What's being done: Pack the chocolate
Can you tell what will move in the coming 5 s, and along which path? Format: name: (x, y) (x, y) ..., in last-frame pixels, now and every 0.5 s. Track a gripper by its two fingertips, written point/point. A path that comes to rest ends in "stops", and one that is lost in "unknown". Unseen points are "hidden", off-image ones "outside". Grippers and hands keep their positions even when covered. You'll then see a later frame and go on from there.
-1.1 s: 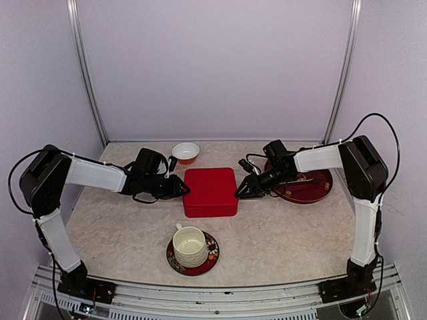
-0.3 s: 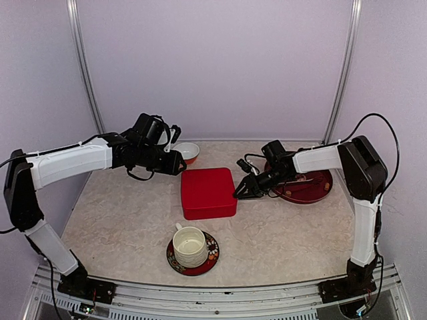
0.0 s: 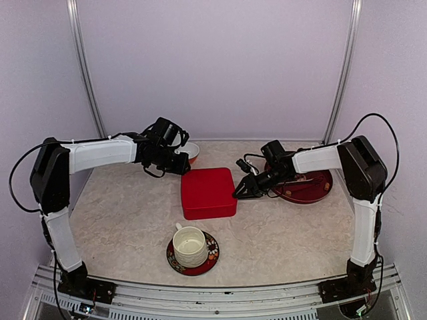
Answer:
robot's left gripper: (183, 168)/(189, 169) (186, 174)/(189, 175) (186, 174)/(190, 175) (186, 174)/(190, 175) (181, 166)/(185, 167) (182, 174)/(185, 175) (174, 174)/(184, 175) (170, 193)/(181, 192) (187, 197)/(195, 197) (184, 196)/(200, 195) (146, 151)/(169, 147)
robot's right gripper: (233, 197)/(238, 198) (234, 192)/(239, 193) (226, 149)/(228, 149) (221, 168)/(222, 167) (223, 169)/(224, 168) (224, 170)/(225, 170) (230, 179)/(237, 176) (234, 189)/(242, 189) (237, 197)/(243, 198) (243, 187)/(251, 188) (272, 151)/(287, 151)

